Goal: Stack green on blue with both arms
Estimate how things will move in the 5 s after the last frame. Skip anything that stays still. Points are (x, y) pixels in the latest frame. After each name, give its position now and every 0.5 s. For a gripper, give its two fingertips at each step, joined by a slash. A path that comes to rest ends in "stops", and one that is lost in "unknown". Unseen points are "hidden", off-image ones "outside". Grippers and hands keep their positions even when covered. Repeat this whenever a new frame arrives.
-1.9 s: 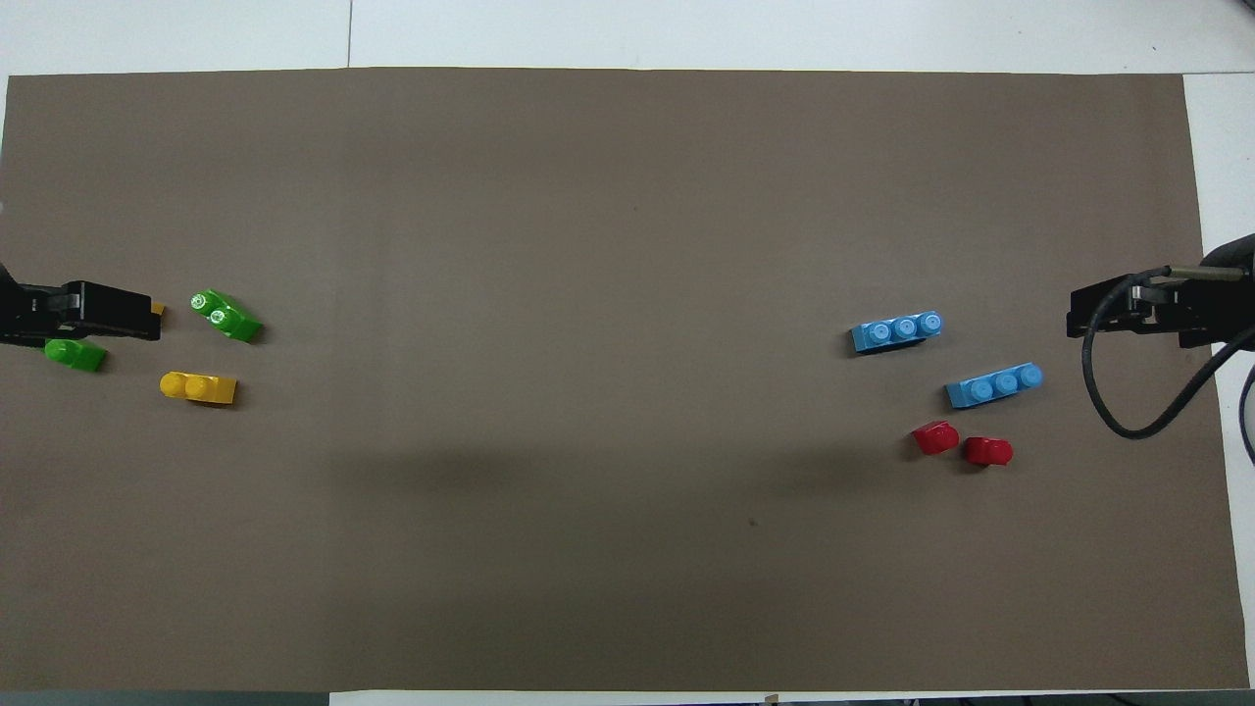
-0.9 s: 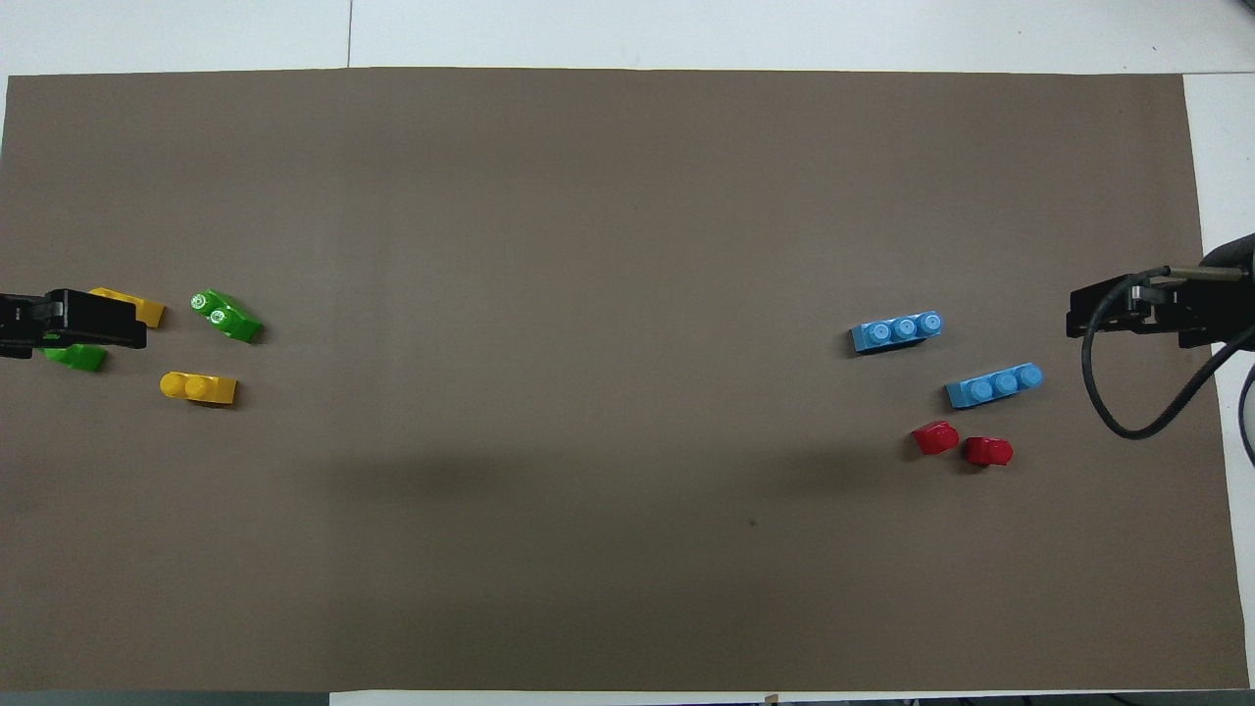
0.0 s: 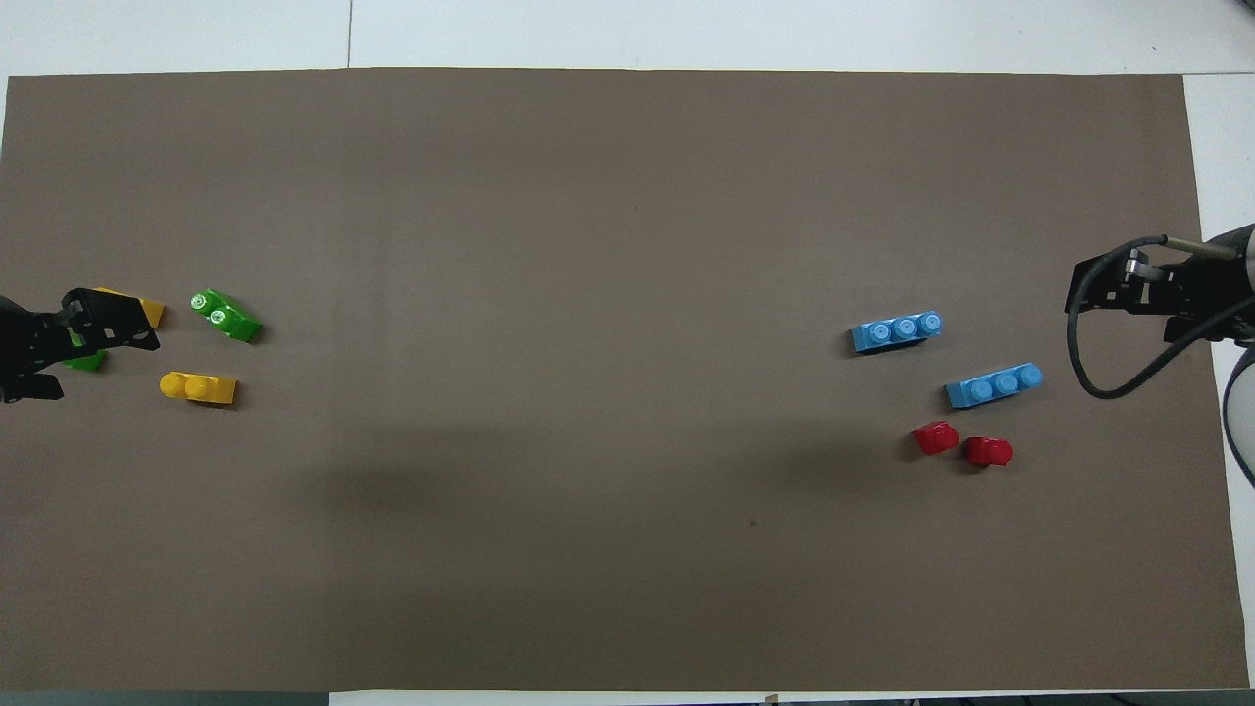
long blue toy brick: (896, 331) (896, 331) (896, 331) (896, 331) (896, 331) (896, 331) (896, 331) (896, 331) (896, 331) (891, 322) (878, 314)
robot's left gripper: (147, 335)/(58, 383) (182, 313)/(109, 369) (188, 290)/(134, 353) (182, 262)/(138, 325) (202, 253)/(162, 313) (220, 262)/(182, 320) (229, 270)/(190, 327) (225, 289)/(210, 312) (222, 287)/(208, 308) (203, 278)/(188, 302) (209, 287)/(199, 316)
robot's right gripper: (1160, 330)/(1069, 297) (1066, 329)/(1017, 261) (1012, 319)/(982, 249) (993, 310)/(972, 239) (964, 312)/(946, 246) (946, 314)/(929, 250) (938, 331)/(919, 267) (931, 336)/(915, 274) (926, 333)/(913, 275) (920, 325)/(911, 284) (913, 318)/(908, 294)

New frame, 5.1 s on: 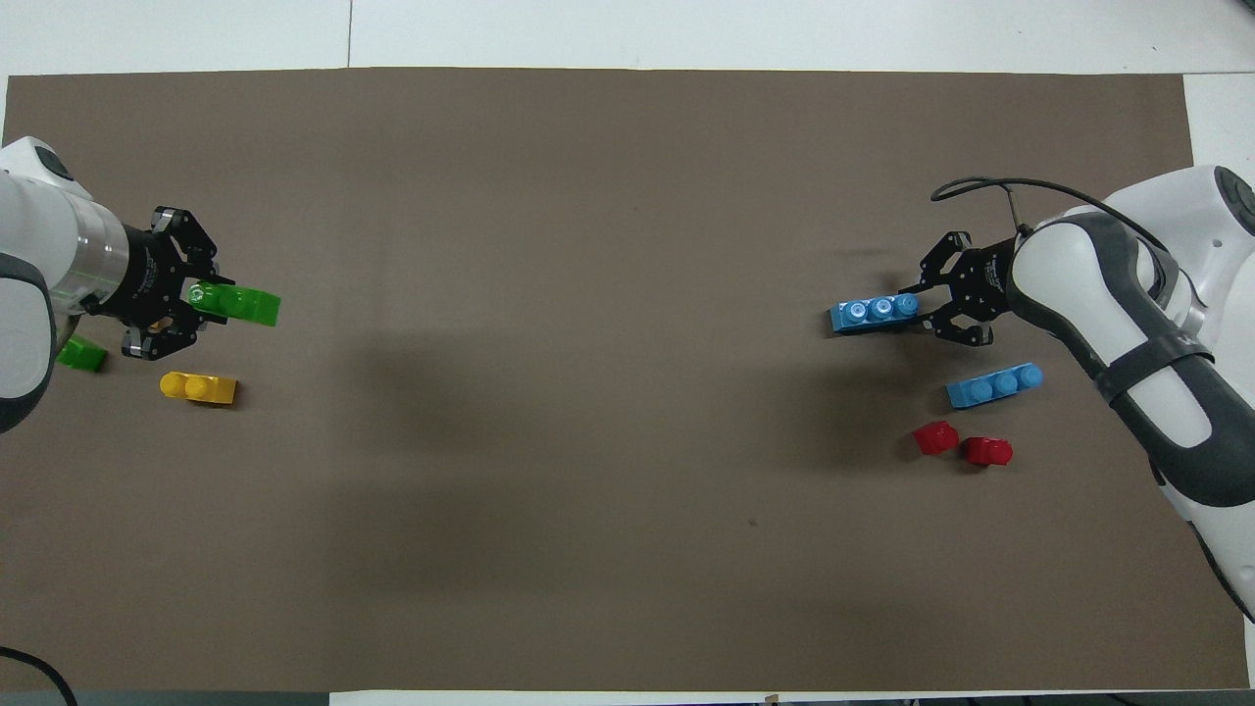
green toy brick: (233, 302) (294, 307) (342, 313) (380, 332) (491, 381) (542, 404) (564, 403) (568, 403) stops
long blue toy brick: (875, 312) (787, 322) (700, 337) (626, 364) (594, 390) (587, 403) stops
robot's left gripper: (219, 284)/(212, 315) (296, 294)/(298, 326) (319, 300)/(322, 331) (365, 327)/(367, 358) (468, 369)/(471, 399) (521, 391)/(524, 420) (543, 391)/(547, 419) (545, 393)/(548, 420) (552, 392)/(556, 419) stops
robot's right gripper: (910, 319)/(905, 294) (863, 311)/(855, 286) (738, 344)/(729, 317) (655, 376)/(651, 349) (632, 396)/(629, 370) (620, 412)/(617, 386) stops

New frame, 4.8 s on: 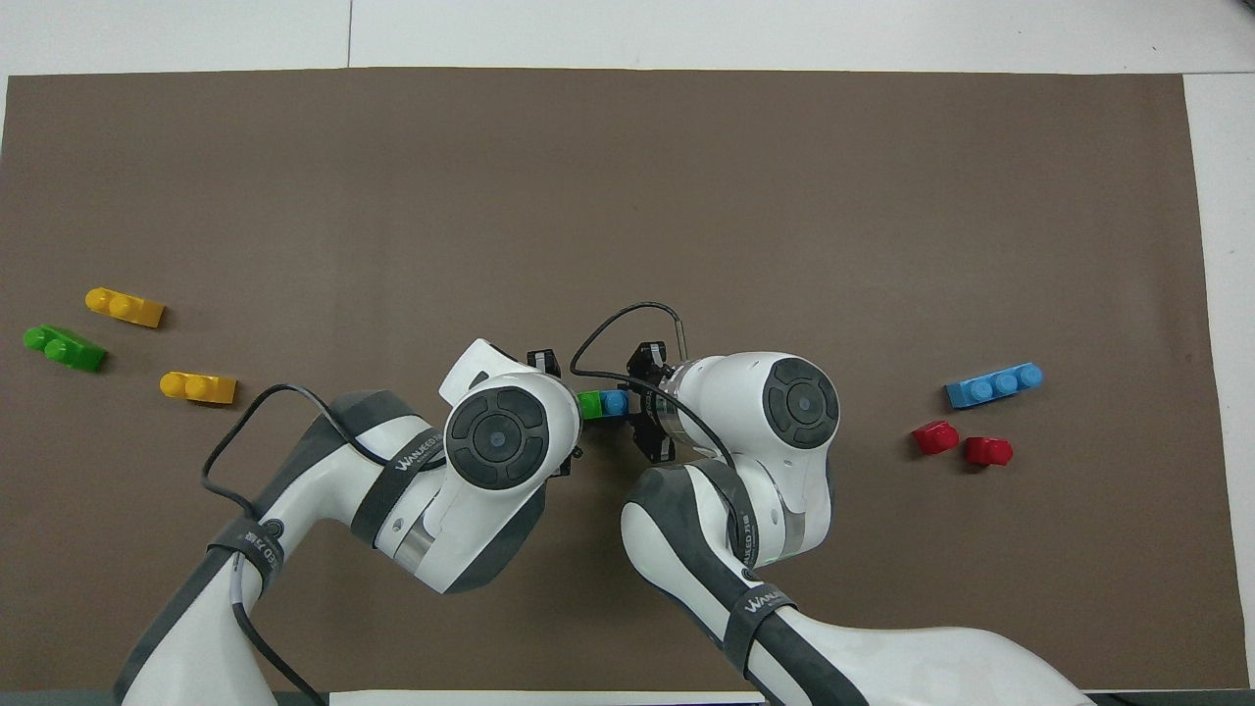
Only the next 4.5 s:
robot's left gripper: (555, 393)/(559, 419) (545, 371)/(550, 440) (475, 334)/(472, 410) (378, 289)/(355, 364) (289, 275)/(233, 337) (236, 275)/(151, 306) (200, 290)/(101, 301) (177, 307)/(75, 316) stops
robot's right gripper: (626, 413)/(624, 388) (626, 413)/(624, 388) (628, 417)/(627, 381) (680, 398)/(680, 341) (761, 381)/(744, 320) (870, 375)/(826, 319) (1010, 342)/(935, 306) (1078, 356)/(991, 330) (1131, 362)/(1034, 350) (1163, 354)/(1064, 356)

